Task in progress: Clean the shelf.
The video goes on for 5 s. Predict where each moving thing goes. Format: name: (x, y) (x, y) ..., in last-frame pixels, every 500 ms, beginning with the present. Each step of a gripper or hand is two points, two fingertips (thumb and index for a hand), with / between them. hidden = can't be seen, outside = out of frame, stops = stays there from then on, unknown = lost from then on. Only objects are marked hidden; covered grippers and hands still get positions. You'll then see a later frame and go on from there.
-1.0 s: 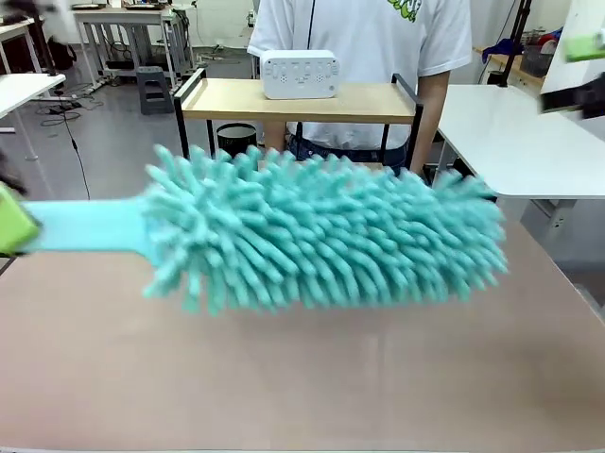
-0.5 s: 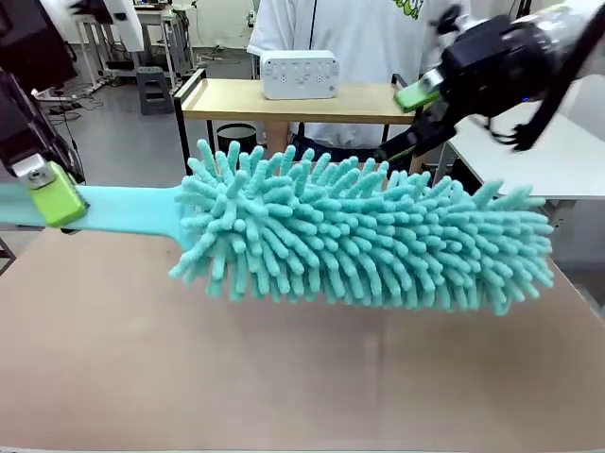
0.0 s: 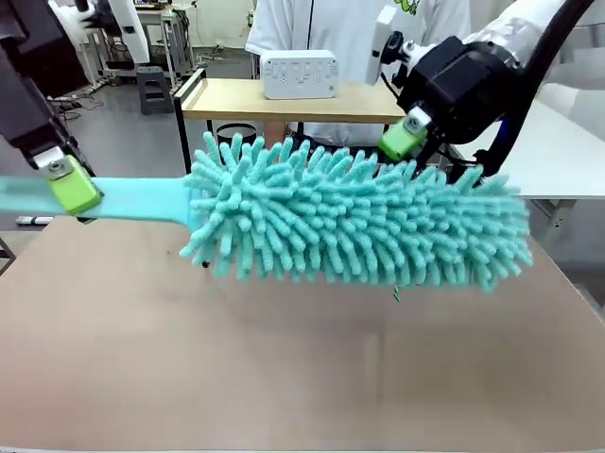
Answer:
turquoise microfiber duster: (249, 209) (253, 200) (257, 192) (258, 188) (255, 193) (257, 194) (310, 165) (450, 152) (562, 147) (562, 178) (560, 195)
hand on the right: outside outside outside outside outside outside outside outside (412, 213)/(412, 229) (483, 182)/(457, 196) (524, 161)/(485, 175)
robot's left gripper: (87, 209)/(94, 215) (99, 193)/(107, 201) (100, 192)/(107, 200) (100, 193)/(106, 200) (101, 194)/(108, 201) (91, 178)/(113, 205) (3, 111)/(33, 161) outside (2, 88)/(17, 154) outside/(0, 153) outside/(1, 153)
robot's right gripper: (359, 200)/(382, 149) (372, 214)/(397, 168) (374, 216)/(399, 175) (374, 214)/(392, 185) (378, 207)/(383, 198) (379, 208)/(384, 199) (419, 174)/(425, 165) outside (584, 183)/(583, 174) (552, 210)/(549, 201) (564, 201)/(561, 193)

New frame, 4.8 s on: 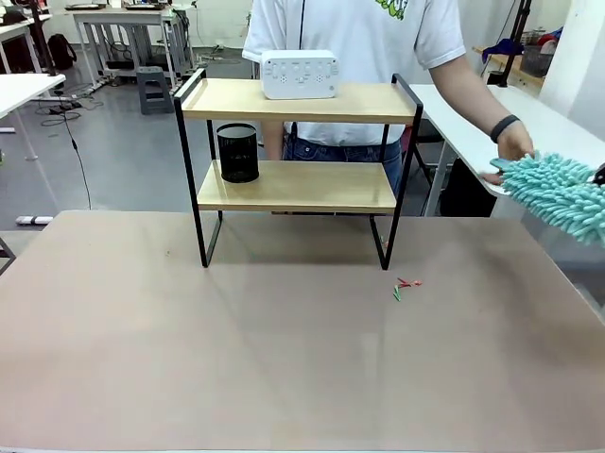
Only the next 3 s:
turquoise microfiber duster: (562, 196) (558, 194) (554, 192) (490, 130) (400, 50) (369, 54) (358, 50)
hand on the right: (526, 162)/(484, 176) (521, 159)/(486, 172) (516, 157)/(488, 168) (448, 140)/(434, 157) (377, 119)/(373, 134) (360, 119)/(359, 133) (357, 114)/(354, 126)
robot's left gripper: outside/(1, 153) outside/(1, 153) outside/(1, 153) outside/(8, 153) (119, 130)/(128, 190) (116, 122)/(125, 183) (114, 122)/(124, 182)
robot's right gripper: (566, 201)/(563, 192) (565, 207)/(559, 188) (571, 211)/(562, 176) (578, 169)/(575, 113) (462, 166)/(461, 104) (473, 159)/(473, 96) (474, 159)/(474, 96)

